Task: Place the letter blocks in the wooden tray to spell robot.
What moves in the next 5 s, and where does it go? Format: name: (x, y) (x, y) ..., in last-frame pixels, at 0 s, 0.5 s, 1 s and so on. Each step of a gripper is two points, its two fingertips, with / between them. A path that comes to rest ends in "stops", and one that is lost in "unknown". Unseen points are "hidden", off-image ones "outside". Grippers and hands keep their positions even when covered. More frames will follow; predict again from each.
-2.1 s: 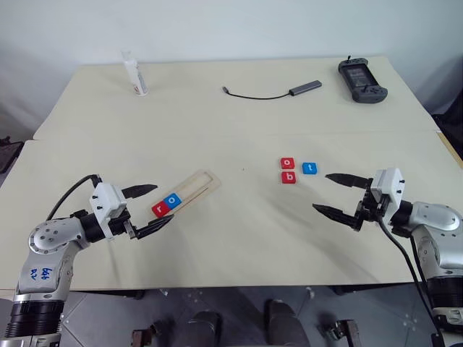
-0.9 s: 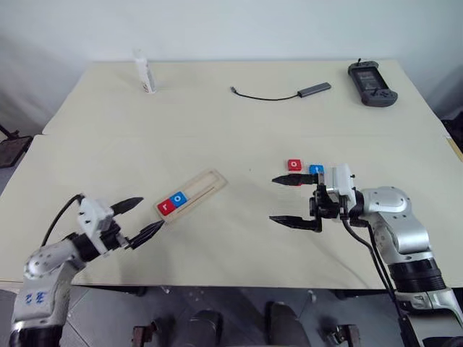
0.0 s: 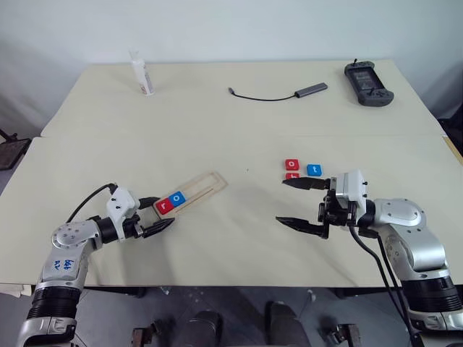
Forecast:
wooden tray: (190, 197) (244, 210) (258, 213) (259, 214) (258, 214) stops
red letter r block: (164, 206) (216, 210) (228, 210) (230, 211) (229, 211) stops
blue letter o block: (176, 199) (231, 207) (243, 210) (244, 211) (243, 211) stops
red letter b block: (292, 179) (300, 181) (295, 179) (293, 178) (292, 178) (291, 178) (290, 178) (291, 178) (308, 191) (316, 213) (319, 214)
left gripper: (161, 198)/(175, 218) (216, 198)/(220, 226) (216, 198)/(218, 227) (203, 196)/(208, 227) (192, 193)/(203, 224) (183, 191)/(199, 221) (184, 190)/(200, 219) (189, 190)/(204, 221) (204, 189)/(217, 222) (213, 191)/(223, 225) (213, 194)/(222, 229)
right gripper: (282, 182)/(276, 218) (328, 201)/(318, 235) (362, 212)/(343, 242) (367, 205)/(344, 230) (341, 178)/(318, 198) (318, 157)/(295, 175) (304, 161)/(281, 179) (295, 170)/(281, 181) (315, 187)/(301, 195) (324, 206)/(307, 216) (336, 193)/(323, 219)

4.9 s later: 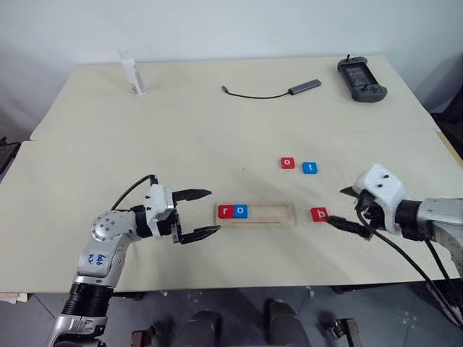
red letter b block: (319, 214) (319, 214) (307, 207) (260, 203) (256, 207) (255, 208) (254, 211) (255, 214) stops
left gripper: (212, 192)/(221, 227) (216, 199)/(224, 236) (210, 202)/(220, 237) (203, 204)/(215, 237) (198, 202)/(211, 235) (199, 198)/(212, 232) (200, 197)/(213, 231) (200, 196)/(214, 230) (201, 194)/(214, 226) (202, 188)/(214, 220) (200, 186)/(213, 216)
right gripper: (340, 191)/(323, 218) (320, 201)/(320, 224) (308, 200)/(309, 215) (261, 195)/(261, 212) (257, 193)/(257, 216) (265, 188)/(264, 201) (258, 197)/(257, 203) (260, 196)/(261, 199) (296, 188)/(289, 195) (360, 187)/(336, 204) (328, 147)/(304, 163)

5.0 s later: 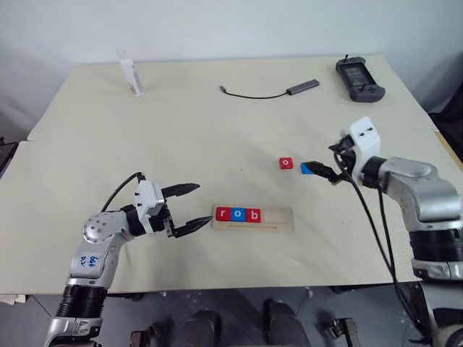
red letter o block: (286, 163) (282, 162) (279, 161) (280, 151) (306, 189) (314, 212) (307, 212) (295, 207) (279, 206) (274, 213) (274, 213)
blue letter t block: (307, 168) (304, 167) (297, 167) (299, 170) (298, 170) (300, 170) (302, 171) (303, 171) hidden (303, 171) (302, 171)
left gripper: (200, 186)/(213, 216) (199, 186)/(213, 217) (198, 186)/(212, 217) (201, 184)/(215, 216) (208, 187)/(220, 219) (209, 191)/(218, 226) (209, 198)/(217, 233) (207, 202)/(216, 239) (205, 206)/(215, 242) (207, 202)/(217, 239) (205, 201)/(216, 236)
right gripper: (328, 147)/(304, 163) (307, 149)/(285, 166) (287, 153)/(270, 164) (287, 147)/(274, 156) (313, 185)/(300, 195) (322, 209)/(300, 220) (321, 203)/(304, 219) (300, 199)/(292, 215) (277, 197)/(277, 214) (266, 199)/(266, 226) (284, 201)/(283, 210)

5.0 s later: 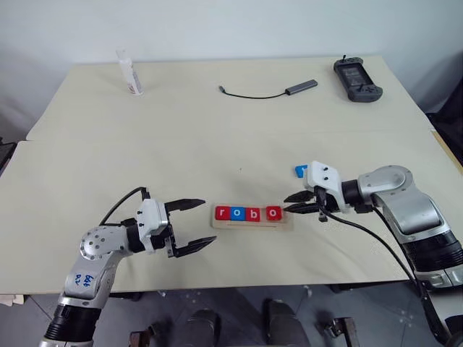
red letter o block: (274, 213) (266, 214) stops
blue letter t block: (302, 171) (301, 171) (303, 171) (305, 172) (300, 171) (304, 171) (309, 171) (319, 208) (315, 220) (312, 219) (305, 218)
left gripper: (205, 201)/(216, 236) (204, 201)/(216, 236) (204, 197)/(216, 232) (205, 192)/(216, 226) (205, 189)/(216, 221) (205, 192)/(217, 224) (207, 190)/(219, 223) (217, 193)/(226, 228) (218, 195)/(225, 231) (214, 201)/(221, 237) (210, 203)/(220, 239)
right gripper: (284, 201)/(283, 210) (273, 210)/(273, 214) (306, 207)/(297, 217) (367, 201)/(342, 222) (346, 165)/(320, 183) (310, 160)/(289, 171) (315, 166)/(299, 173) (326, 205)/(310, 207) (345, 195)/(317, 210) (320, 201)/(319, 230) (303, 205)/(308, 232)

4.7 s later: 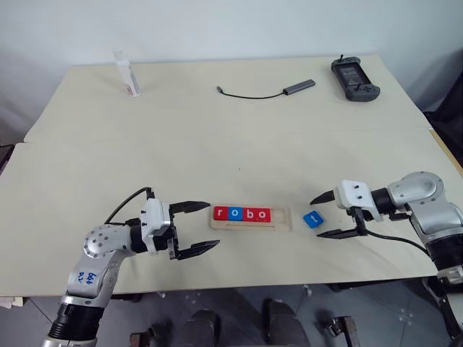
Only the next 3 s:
blue letter t block: (313, 219) (300, 217) (286, 214) (282, 215) (282, 215) (280, 215) (277, 215)
left gripper: (211, 205)/(220, 241) (210, 202)/(220, 237) (210, 199)/(221, 233) (208, 198)/(220, 233) (208, 196)/(220, 231) (208, 195)/(220, 231) (193, 198)/(205, 232)
right gripper: (310, 204)/(316, 236) (299, 205)/(303, 230) (289, 206)/(291, 224) (289, 201)/(289, 223) (295, 203)/(295, 218) (290, 212)/(290, 215) (310, 205)/(307, 223)

